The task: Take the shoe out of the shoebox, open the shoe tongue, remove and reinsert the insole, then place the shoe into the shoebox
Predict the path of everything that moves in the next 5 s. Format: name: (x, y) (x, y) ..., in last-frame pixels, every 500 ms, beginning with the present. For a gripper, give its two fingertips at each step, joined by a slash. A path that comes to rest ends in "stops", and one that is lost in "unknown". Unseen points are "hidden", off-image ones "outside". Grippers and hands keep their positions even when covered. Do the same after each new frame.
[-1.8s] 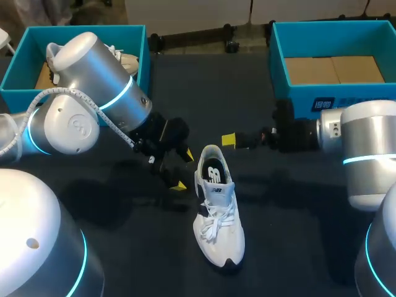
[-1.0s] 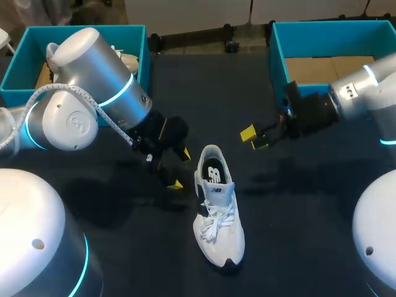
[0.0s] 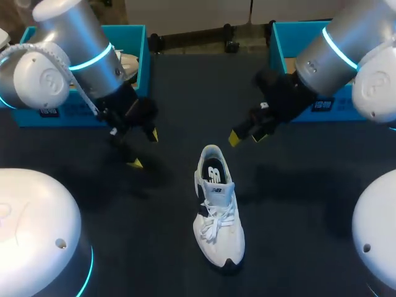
robot's left gripper: (153, 142)/(140, 165) (125, 122)/(109, 146) (117, 120)/(100, 146) (107, 116)/(86, 139) (101, 110)/(78, 130) (99, 110)/(73, 128) stops
robot's right gripper: (232, 144)/(253, 140) (217, 149)/(235, 144) (216, 155)/(217, 155) (208, 162)/(208, 162) (203, 166)/(203, 166) (206, 165)/(206, 165) (215, 164)/(215, 164) (217, 169)/(217, 169) (214, 172)/(214, 172) (222, 170)/(222, 170) (220, 178)/(220, 178)

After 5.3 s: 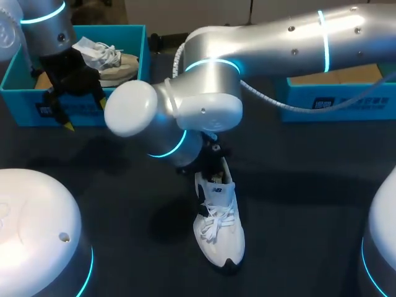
robot's right gripper: (220, 174)/(220, 174) (224, 173)/(224, 173) (221, 173)/(221, 173) (216, 169)/(216, 169) (215, 175)/(215, 175) (214, 178)/(214, 178) (213, 182)/(213, 182) (214, 178)/(214, 178) (213, 186)/(226, 185) (199, 192)/(232, 188) (198, 190)/(232, 185)

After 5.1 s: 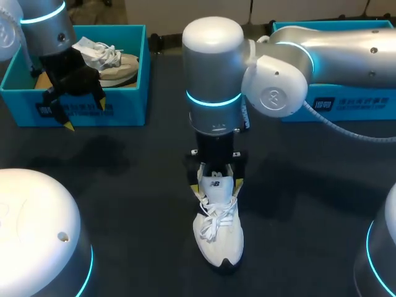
robot's right gripper: (199, 190)/(233, 186) (202, 193)/(237, 189) (200, 200)/(236, 197) (199, 211)/(237, 209) (201, 218)/(232, 217) (209, 200)/(223, 200) (215, 192)/(226, 191) (211, 189)/(223, 188) (208, 183)/(220, 180) (196, 178)/(222, 159) (201, 178)/(212, 154)

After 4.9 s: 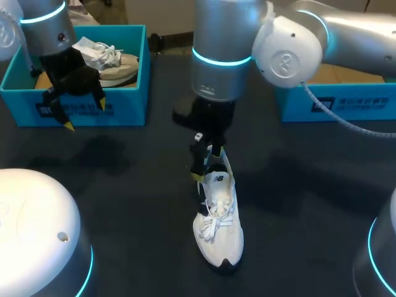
white sneaker with black accents: (218, 209) (218, 209) (218, 209) (218, 209) (218, 209) (218, 209) (219, 204) (226, 183) (237, 164) (256, 142) (287, 96)
robot's right gripper: (200, 180)/(215, 158) (200, 169)/(205, 140) (208, 161)/(211, 133) (214, 164)/(215, 138) (214, 165)/(214, 141) (216, 166)/(217, 145) (216, 162)/(216, 156) (222, 139)/(222, 135) (226, 109)/(225, 105) (240, 96)/(240, 91) (276, 44)/(275, 39)

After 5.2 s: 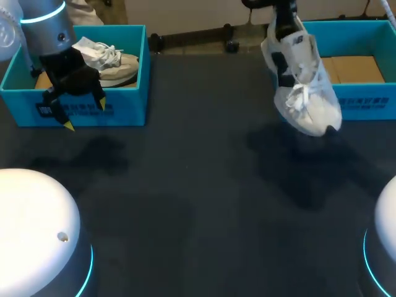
white sneaker with black accents: (300, 78) (309, 83) (345, 46) (359, 41) (373, 37) (368, 36) (362, 34) (357, 32) (353, 30) (348, 28) (343, 37)
robot's right gripper: (282, 24)/(280, 20) (290, 28)/(288, 23) outside outside (354, 2)/outside (384, 4)/(384, 0) (386, 9)/(388, 6) (395, 10)/outside outside outside (388, 35)/(393, 34)

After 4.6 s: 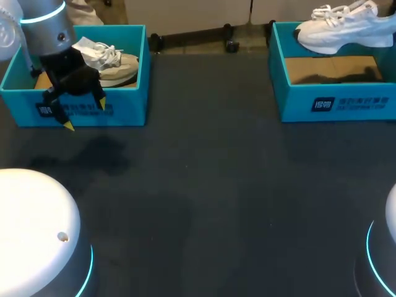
white sneaker with black accents: (347, 27) (344, 37) (349, 40) (345, 47) (345, 55) (344, 66) (343, 75) (342, 79) (340, 83) stops
robot's right gripper: outside (388, 36)/(393, 35) (394, 43)/outside (392, 48)/outside (391, 56)/(395, 55) (394, 67)/outside (390, 76)/(395, 75) (388, 82)/(392, 82) (383, 87)/(387, 86) (382, 89)/(386, 89) (378, 89)/(386, 89)

